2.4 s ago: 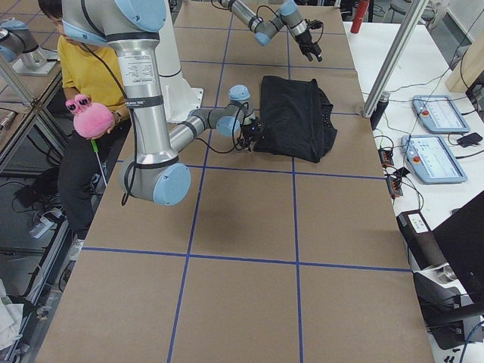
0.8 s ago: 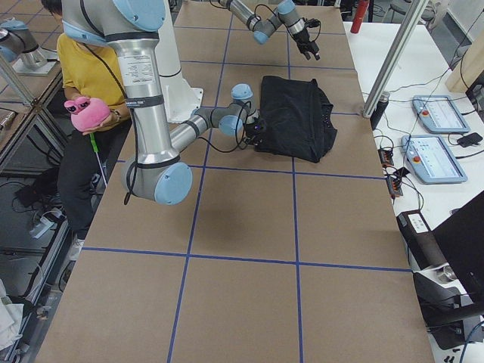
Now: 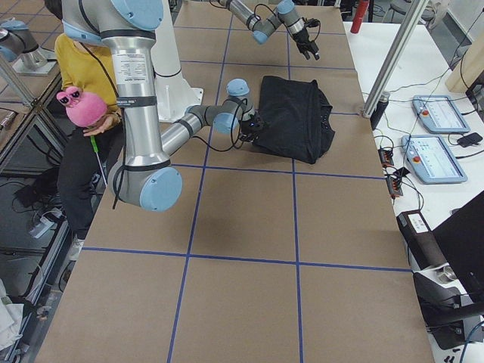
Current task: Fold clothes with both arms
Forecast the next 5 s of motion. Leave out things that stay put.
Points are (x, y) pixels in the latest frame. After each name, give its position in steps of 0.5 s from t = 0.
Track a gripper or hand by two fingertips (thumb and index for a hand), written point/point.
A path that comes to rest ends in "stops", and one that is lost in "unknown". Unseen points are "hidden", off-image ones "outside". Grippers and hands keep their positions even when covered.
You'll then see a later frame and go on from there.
black garment: (292, 119) (278, 123) (253, 126) (247, 127) (247, 127) (247, 127) (247, 127) (247, 127) (247, 127) (250, 124) (267, 116)
pink plush toy: (84, 107) (81, 92) (83, 99) (86, 106) (87, 107) (85, 99) (85, 101) (84, 102) (89, 108) (79, 102) (79, 107)
robot's left gripper: (309, 59)/(317, 59) (305, 57)/(313, 57) (295, 55)/(303, 55) (272, 64)/(280, 65) (256, 74)/(263, 79) (256, 79)/(261, 84) (256, 81)/(261, 86) (257, 82)/(261, 86) (259, 84)/(261, 86) (265, 80)/(265, 80) (291, 71)/(291, 72)
robot's right gripper: (255, 143)/(255, 143) (229, 136)/(228, 136) (190, 127)/(190, 127) (196, 121)/(187, 128) (220, 110)/(205, 121) (229, 108)/(215, 118) (229, 109)/(215, 119) (229, 109)/(215, 120) (230, 109)/(215, 120) (231, 108)/(217, 119) (234, 106)/(219, 117)

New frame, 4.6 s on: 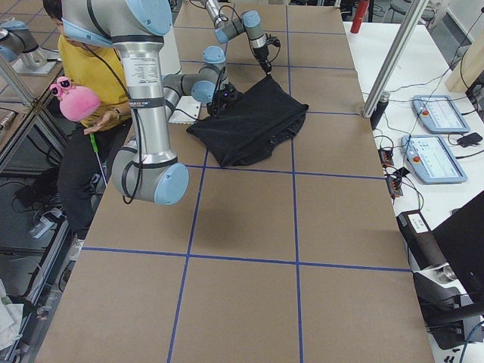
black garment: (251, 123) (271, 114) (283, 111) (289, 111) stops
pink plush toy: (77, 101) (79, 109) (82, 111) (84, 110) stops
robot's left gripper: (269, 78)/(269, 78) (300, 73)/(300, 73) (332, 81)/(332, 81) (339, 80)/(341, 81) (326, 71)/(330, 74) (304, 58)/(307, 60) (295, 52)/(299, 54) stops
robot's right gripper: (231, 108)/(217, 118) (235, 106)/(220, 116) (241, 106)/(226, 117) (244, 108)/(229, 119) (238, 106)/(228, 118) (231, 110)/(231, 118) (239, 110)/(243, 117) (243, 111)/(246, 117) (243, 110)/(246, 115) (241, 114)/(244, 118) (241, 117)/(242, 118)

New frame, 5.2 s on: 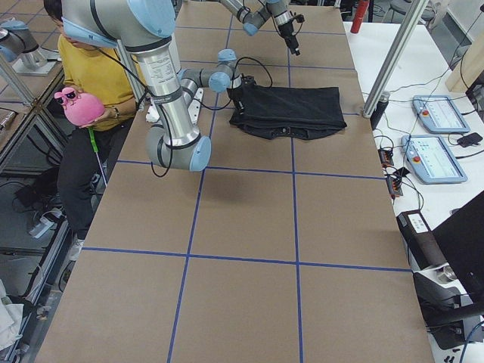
black garment: (289, 112) (288, 112) (281, 114) stops
robot's right gripper: (241, 117)/(241, 117) (237, 117)/(238, 117) (226, 127)/(226, 127) (230, 123)/(230, 129) (238, 115)/(231, 127) (247, 119)/(235, 130) (247, 123)/(235, 134) (246, 125)/(234, 135) (245, 126)/(233, 135) (243, 126)/(232, 135) (238, 129)/(237, 130)

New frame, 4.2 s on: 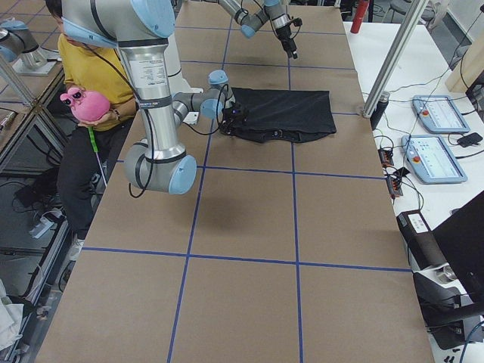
pink plush toy: (88, 105) (88, 108) (89, 111) (88, 112) (84, 111) (79, 109) (77, 110) (77, 112) stops
hand on the right: (95, 116)/(79, 125) (96, 115)/(81, 125) (97, 115)/(83, 124) (97, 112)/(84, 122) (89, 104)/(80, 114) (82, 96)/(75, 105) (80, 94)/(73, 105) (80, 96)/(72, 107) stops
robot's left gripper: (290, 58)/(295, 59) (290, 58)/(295, 59) (290, 58)/(295, 59) (286, 59)/(293, 58) (258, 71)/(266, 69) (236, 81)/(243, 81) (230, 86)/(236, 86) (226, 88)/(231, 89) (224, 89)/(228, 90) stops
robot's right gripper: (244, 126)/(232, 135) (242, 128)/(234, 134) (238, 129)/(237, 129) (237, 126)/(236, 126) stops

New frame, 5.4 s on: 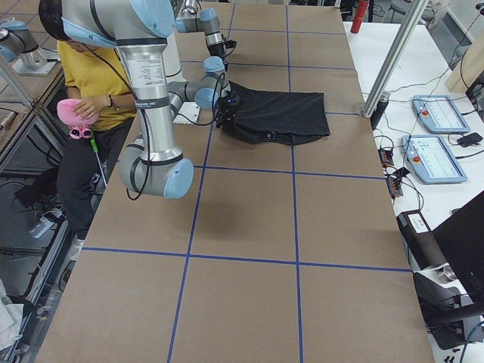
black garment: (275, 116) (279, 114) (286, 115) (294, 117) (299, 118) stops
robot's left gripper: (223, 80)/(223, 80) (235, 66)/(236, 66) (275, 68)/(275, 68) (313, 75)/(316, 75) (322, 71)/(331, 71) (317, 65)/(325, 64) (303, 42)/(303, 46) (293, 14)/(287, 21) outside/(279, 4) outside/(273, 4) outside/(271, 2)
robot's right gripper: (232, 120)/(231, 121) (239, 115)/(239, 116) (272, 114)/(272, 114) (309, 121)/(308, 122) (330, 121)/(324, 128) (339, 117)/(329, 130) (332, 156)/(329, 173) (314, 202)/(318, 224) (293, 239)/(299, 265) (288, 241)/(293, 268) (279, 243)/(283, 271)

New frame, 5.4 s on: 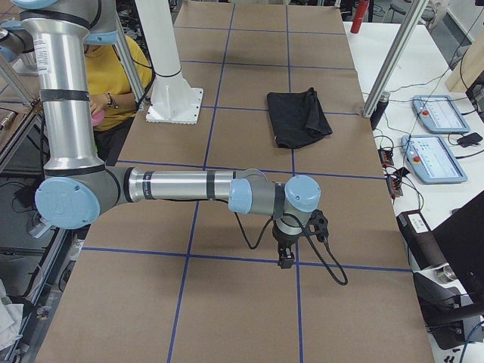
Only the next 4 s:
robot's right gripper: (276, 236)/(281, 263) (266, 221)/(270, 246) (261, 219)/(265, 244) (260, 223)/(264, 248) (260, 224)/(263, 249) (260, 221)/(263, 247) stops

